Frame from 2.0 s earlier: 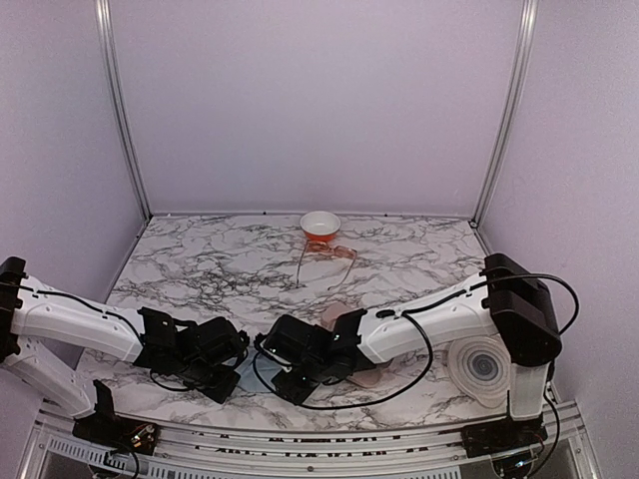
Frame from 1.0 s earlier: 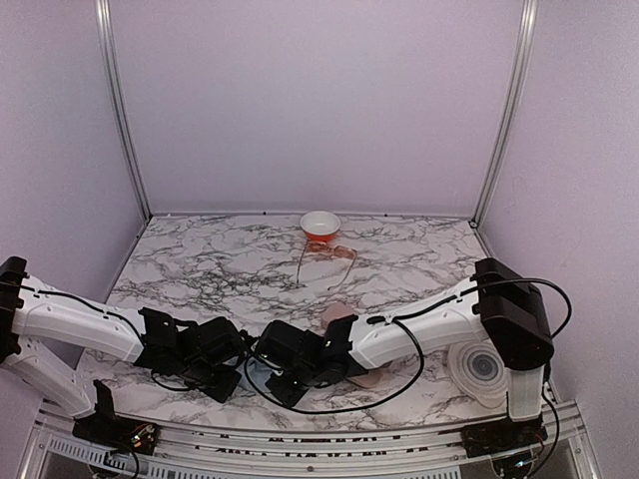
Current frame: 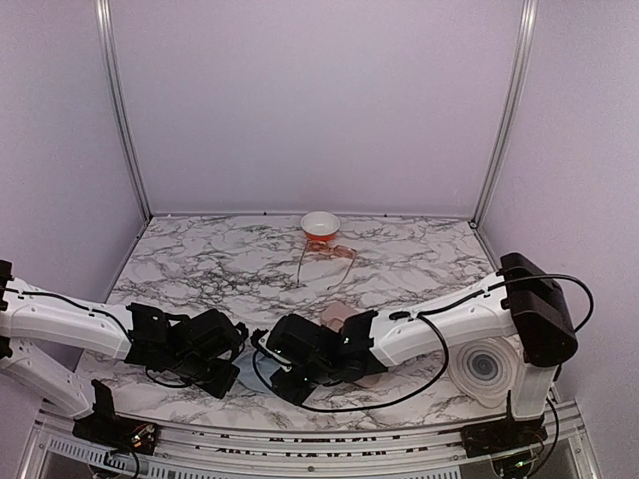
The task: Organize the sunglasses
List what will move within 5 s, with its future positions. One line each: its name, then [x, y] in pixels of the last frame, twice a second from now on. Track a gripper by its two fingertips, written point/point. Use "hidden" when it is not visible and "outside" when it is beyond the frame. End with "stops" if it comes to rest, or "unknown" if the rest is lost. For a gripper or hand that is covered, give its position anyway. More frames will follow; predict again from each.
light blue cleaning cloth: [261, 372] [261, 372] [261, 372] [261, 372] [263, 370] [267, 370] [273, 396] [274, 386] [275, 378] stops
robot's left gripper: [231, 384]/[231, 384] [229, 386]/[229, 386] [228, 387]/[228, 387] [234, 382]/[234, 382] [241, 364]/[241, 364] [238, 372]/[238, 372] [242, 393]/[242, 393] [241, 384]/[241, 384] [241, 368]/[241, 368] [245, 359]/[245, 359] [246, 364]/[246, 364]
robot's right gripper: [274, 390]/[287, 377] [278, 393]/[285, 385] [276, 390]/[276, 390] [281, 385]/[281, 384] [280, 360]/[280, 360] [289, 361]/[289, 361] [287, 382]/[288, 382] [304, 370]/[304, 370] [302, 357]/[302, 357] [303, 350]/[304, 350] [303, 359]/[303, 359]

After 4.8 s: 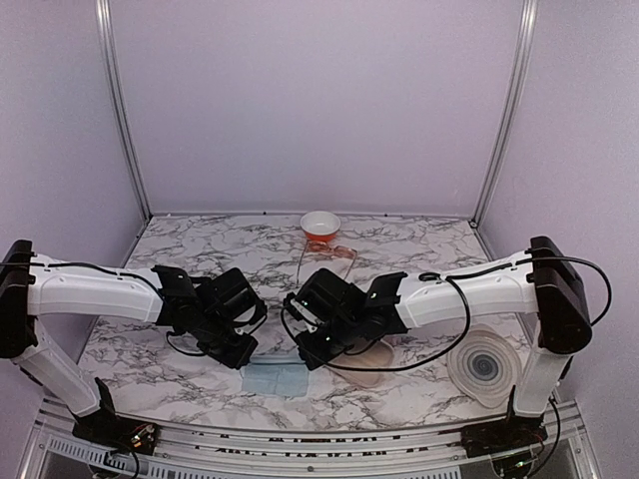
robot's left gripper: [246, 362]/[246, 362] [246, 370]/[246, 370] [246, 375]/[246, 375] [246, 377]/[246, 377] [245, 382]/[245, 382] [245, 384]/[246, 384] [233, 375]/[243, 381] [240, 367]/[247, 370] [244, 368]/[249, 370] stops
robot's right gripper: [303, 355]/[303, 355] [303, 366]/[303, 366] [302, 374]/[302, 374] [303, 379]/[303, 379] [302, 388]/[302, 388] [303, 391]/[303, 391] [302, 393]/[304, 392] [300, 393]/[307, 389] [303, 387]/[311, 381] [295, 381]/[298, 379] [299, 391]/[301, 390]

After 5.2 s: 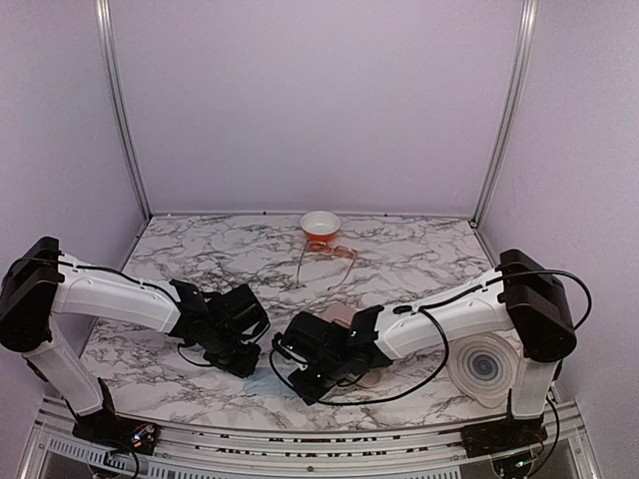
robot's left gripper: [246, 369]/[252, 371] [249, 369]/[252, 370] [249, 367]/[249, 367] [246, 361]/[247, 361] [238, 350]/[252, 359] [242, 354]/[252, 367] [246, 362]/[250, 378] [250, 361]/[253, 374] [250, 357]/[253, 371] [252, 362]/[253, 373] [255, 367]/[255, 367]
robot's right gripper: [299, 391]/[300, 390] [299, 391]/[300, 390] [299, 391]/[300, 390] [299, 391]/[300, 390] [294, 384]/[297, 382] [305, 361]/[310, 358] [316, 367]/[321, 364] [319, 370]/[323, 367] [323, 367]/[327, 364] [330, 371]/[334, 368] [330, 370]/[334, 367]

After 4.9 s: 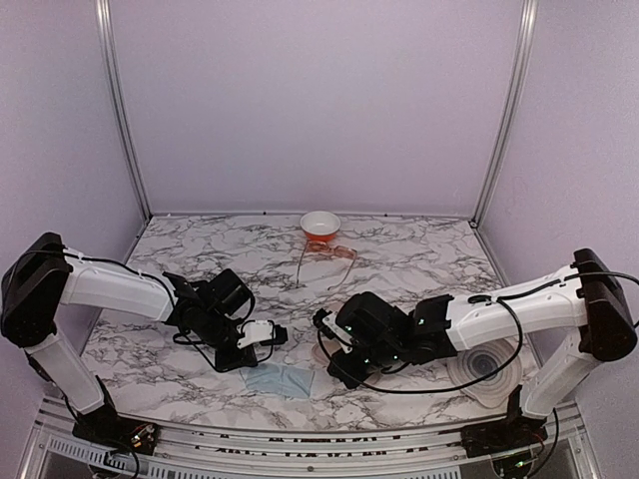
light blue cleaning cloth: [278, 380] [268, 377] [257, 374] [254, 372] [254, 372] [254, 372] [256, 374] [265, 372] [282, 363] [305, 349] [324, 351]
robot's left gripper: [255, 366]/[255, 366] [242, 365]/[242, 365] [228, 363]/[228, 363] [226, 363]/[226, 363] [227, 363]/[227, 363] [227, 363]/[227, 363] [227, 363]/[227, 363] [235, 361]/[235, 361] [250, 352]/[250, 352] [276, 335]/[276, 335] [298, 334]/[298, 334]
robot's right gripper: [330, 370]/[334, 368] [318, 367]/[322, 363] [286, 356]/[292, 351] [282, 361]/[287, 355] [280, 363]/[286, 357] [280, 361]/[283, 358] [280, 363]/[280, 363] [289, 354]/[289, 353] [306, 352]/[306, 352] [333, 347]/[333, 347] [353, 347]/[353, 347]

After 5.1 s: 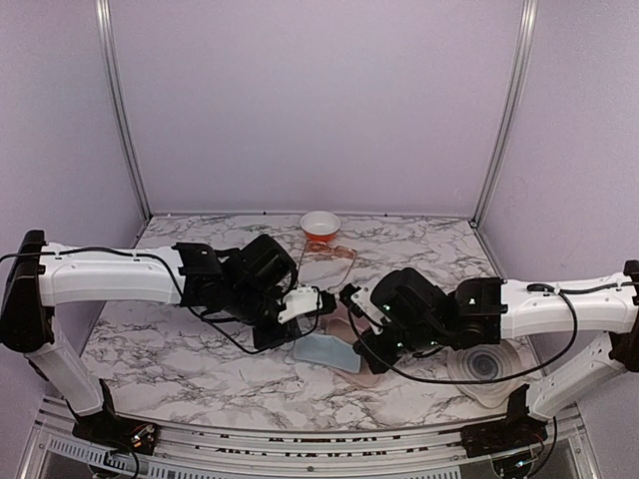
light blue cleaning cloth: [327, 352] [330, 371] [336, 373] [340, 371] [343, 368] [343, 366] stops
robot's left gripper: [298, 337]/[298, 337] [300, 354]/[300, 354] [308, 356]/[308, 356] [312, 347]/[312, 347] [315, 345]/[315, 345] [318, 343]/[318, 343] [320, 344]/[320, 344] [318, 344]/[318, 344] [321, 341]/[321, 341] [321, 343]/[321, 343] [322, 348]/[322, 348]
robot's right gripper: [355, 349]/[355, 349] [361, 372]/[361, 372] [370, 375]/[370, 375] [371, 371]/[372, 371] [374, 367]/[375, 367] [376, 365]/[376, 365] [379, 366]/[379, 366] [381, 370]/[382, 369] [377, 367]/[378, 367] [362, 365]/[368, 362] [362, 357]/[369, 356]

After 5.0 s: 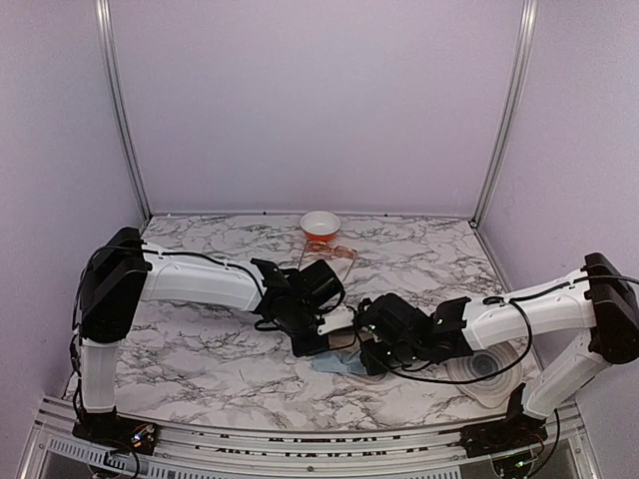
robot's left gripper: [322, 348]/[322, 348] [326, 350]/[326, 350] [329, 350]/[329, 350] [328, 350]/[328, 350] [330, 351]/[330, 352] [332, 349]/[332, 349] [340, 340]/[340, 340] [338, 344]/[338, 344] [332, 345]/[334, 351] [324, 341]/[329, 353] [316, 313]/[328, 335]
robot's right gripper: [362, 357]/[369, 356] [362, 346]/[372, 344] [364, 357]/[375, 355] [364, 356]/[365, 356] [368, 349]/[368, 349] [376, 360]/[376, 360] [377, 369]/[377, 369] [379, 374]/[379, 374] [377, 373]/[381, 372] [371, 359]/[378, 358] [377, 329]/[388, 328]

